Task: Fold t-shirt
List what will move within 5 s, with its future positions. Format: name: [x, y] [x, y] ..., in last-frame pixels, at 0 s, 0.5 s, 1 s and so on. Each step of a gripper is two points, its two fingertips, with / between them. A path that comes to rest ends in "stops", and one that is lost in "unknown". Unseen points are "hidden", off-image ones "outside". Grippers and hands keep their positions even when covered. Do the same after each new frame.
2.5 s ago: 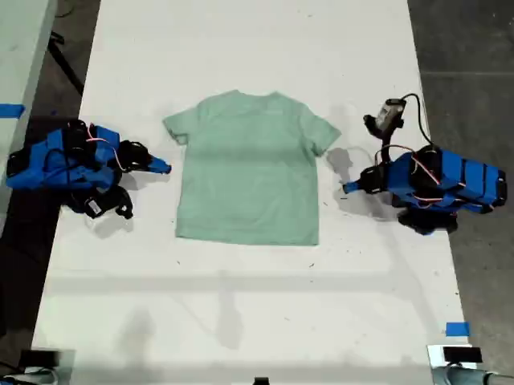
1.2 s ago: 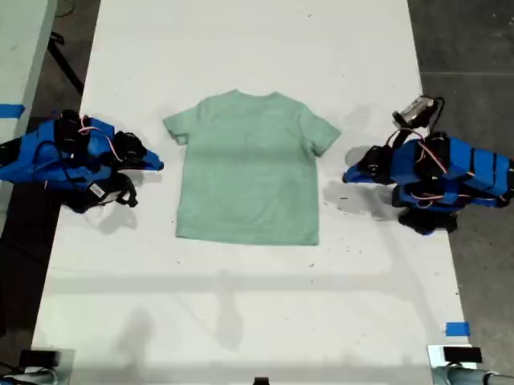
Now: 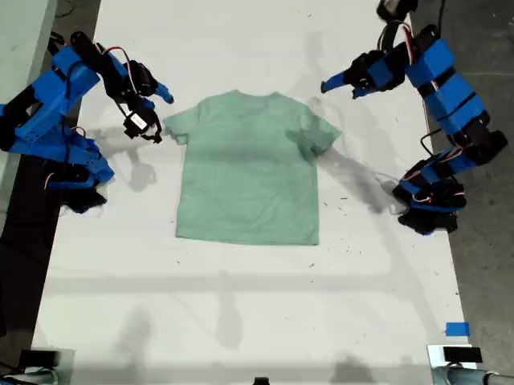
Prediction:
robot's left gripper: [157, 109]/[169, 105] [157, 109]/[169, 104] [157, 109]/[170, 105] [157, 111]/[170, 107] [156, 114]/[169, 110] [154, 116]/[167, 112] [152, 118]/[165, 114] [156, 117]/[170, 113] [174, 116]/[190, 112] [183, 121]/[200, 118] [183, 120]/[197, 118]
robot's right gripper: [353, 96]/[330, 90] [351, 123]/[330, 122] [344, 135]/[329, 135] [345, 126]/[344, 126] [314, 108]/[313, 108] [285, 119]/[284, 119] [272, 128]/[266, 127] [294, 93]/[281, 90] [315, 110]/[304, 109] [329, 118]/[318, 116] [336, 122]/[325, 120]

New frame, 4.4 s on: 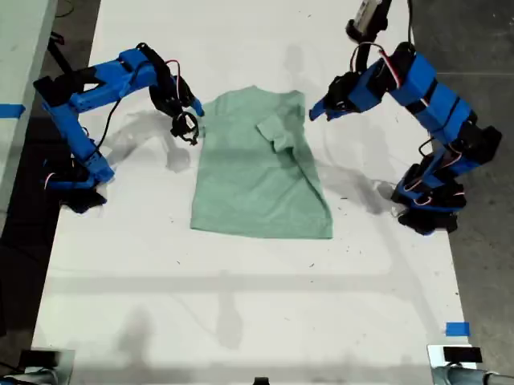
green t-shirt: [258, 165] [258, 165] [252, 163] [240, 157] [236, 155] [240, 157] stops
robot's left gripper: [183, 120]/[200, 117] [183, 122]/[199, 118] [185, 117]/[186, 117] [167, 94]/[168, 94] [193, 86]/[194, 86] [231, 96]/[231, 96] [245, 105]/[259, 102] [208, 90]/[226, 89] [196, 125]/[214, 127] [191, 138]/[207, 139] [189, 140]/[205, 140]
robot's right gripper: [327, 117]/[316, 115] [334, 121]/[323, 118] [344, 124]/[335, 121] [347, 126]/[339, 124] [349, 132]/[341, 129] [353, 139]/[346, 137] [356, 146]/[349, 143] [341, 156]/[328, 154] [317, 170]/[301, 173] [311, 182]/[296, 187] [309, 185]/[304, 187]

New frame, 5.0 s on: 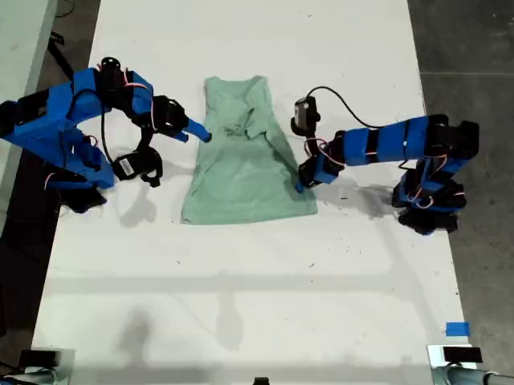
robot's left gripper: [189, 140]/[205, 140] [190, 140]/[206, 141] [189, 140]/[205, 141] [186, 141]/[202, 142] [184, 142]/[199, 142] [183, 154]/[198, 155] [184, 171]/[199, 172] [190, 189]/[205, 190] [182, 189]/[183, 189] [214, 191]/[215, 191] [231, 191]/[250, 196]
robot's right gripper: [309, 185]/[304, 187] [308, 182]/[306, 183] [303, 179]/[301, 180] [281, 185]/[278, 185] [261, 189]/[241, 189] [276, 148]/[261, 147] [278, 146]/[265, 146] [295, 140]/[284, 139] [306, 141]/[297, 140] [314, 140]/[306, 140] [320, 144]/[311, 144]

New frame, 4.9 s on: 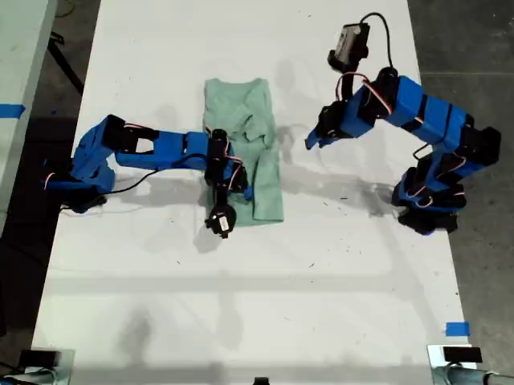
green t-shirt: [243, 153] [243, 153] [243, 153] [243, 153] [242, 153] [243, 176] [244, 165] [245, 151] stops
robot's left gripper: [233, 195]/[245, 198] [204, 191]/[226, 199] [210, 225]/[229, 231] [209, 219]/[228, 223] [210, 214]/[211, 214] [207, 238]/[208, 238] [214, 197]/[215, 198] [212, 128]/[212, 128] [193, 82]/[214, 78] [154, 96]/[168, 89] [165, 156]/[167, 154]
robot's right gripper: [319, 143]/[312, 143] [315, 168]/[300, 169] [298, 199]/[281, 202] [287, 205]/[271, 208] [278, 211]/[274, 212] [285, 233]/[283, 234] [275, 188]/[273, 189] [271, 134]/[270, 134] [297, 94]/[276, 90] [358, 100]/[345, 95] [355, 175]/[354, 175]

